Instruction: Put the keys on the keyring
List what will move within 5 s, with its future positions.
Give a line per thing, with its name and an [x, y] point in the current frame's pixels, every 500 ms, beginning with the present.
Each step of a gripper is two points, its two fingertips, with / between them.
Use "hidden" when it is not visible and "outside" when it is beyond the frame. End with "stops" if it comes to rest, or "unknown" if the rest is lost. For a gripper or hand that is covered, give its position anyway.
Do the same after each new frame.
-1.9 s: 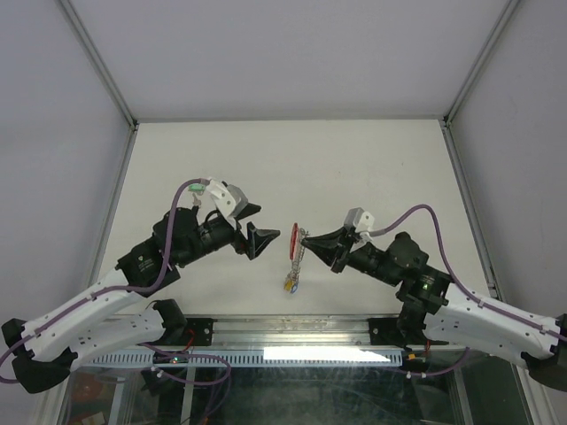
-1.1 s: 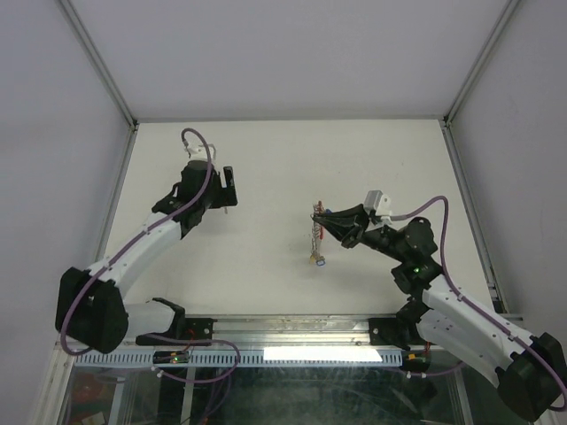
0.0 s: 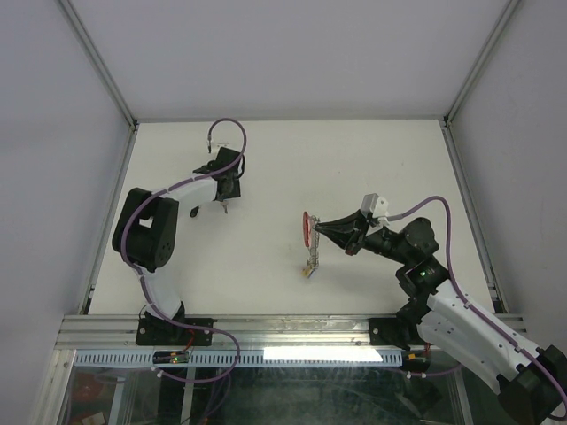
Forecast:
key with blue tag: [225, 206] [225, 206] [225, 206] [238, 207] [263, 211] [271, 213] [276, 213] [277, 213] [280, 212] stops
robot's left gripper: [215, 195]/[230, 193] [220, 197]/[227, 197] [222, 197]/[223, 197] [228, 193]/[229, 193] [264, 208]/[265, 208] [269, 203]/[270, 204] [276, 202]/[276, 202] [279, 203]/[280, 204] [280, 200]/[281, 200] stops

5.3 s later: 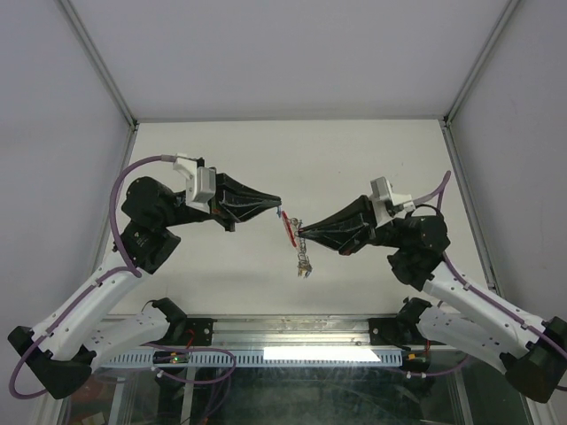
keyring with red handle and hanging keys: [298, 241] [294, 248] [292, 242] [292, 244] [294, 244] [286, 239] [286, 237] [282, 239] [278, 236] stops
key with blue tag: [279, 211] [279, 213] [272, 217] [270, 222] [272, 225] [267, 213] [264, 211] [265, 211] [266, 213] [266, 215] [270, 217]
robot's left gripper: [281, 200]/[281, 201] [278, 204]/[278, 205] [275, 206]/[275, 207] [272, 212]/[272, 213] [274, 213]/[274, 214] [268, 200]/[268, 201] [262, 198]/[262, 199] [264, 197]/[264, 199] [265, 200]/[265, 202] [265, 204]/[265, 205] [265, 207]/[265, 209]
robot's right gripper: [299, 230]/[299, 230] [293, 229]/[293, 229] [294, 232]/[294, 232] [292, 229]/[292, 229] [291, 215]/[291, 215] [280, 209]/[280, 209] [285, 205]/[285, 205] [277, 205]/[277, 205] stops

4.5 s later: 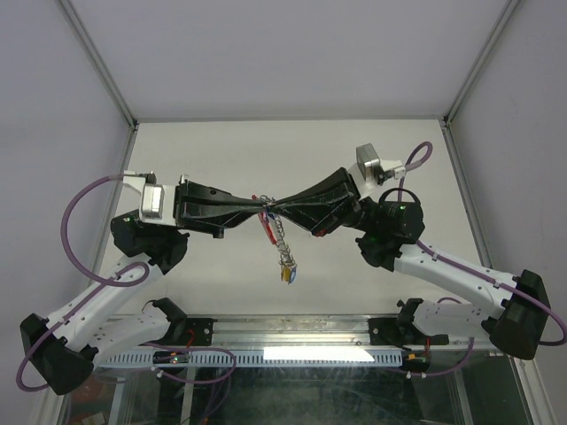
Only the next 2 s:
keyring with red handle and hanging keys: [276, 236] [276, 235] [277, 233] [279, 235] [286, 226]
key with blue tag: [266, 215] [270, 217] [268, 219] [270, 220] [279, 211]
robot's right gripper: [272, 202]/[272, 202] [274, 202]/[274, 202] [276, 203]/[276, 203] [279, 205]/[279, 205] [286, 196]/[286, 196]

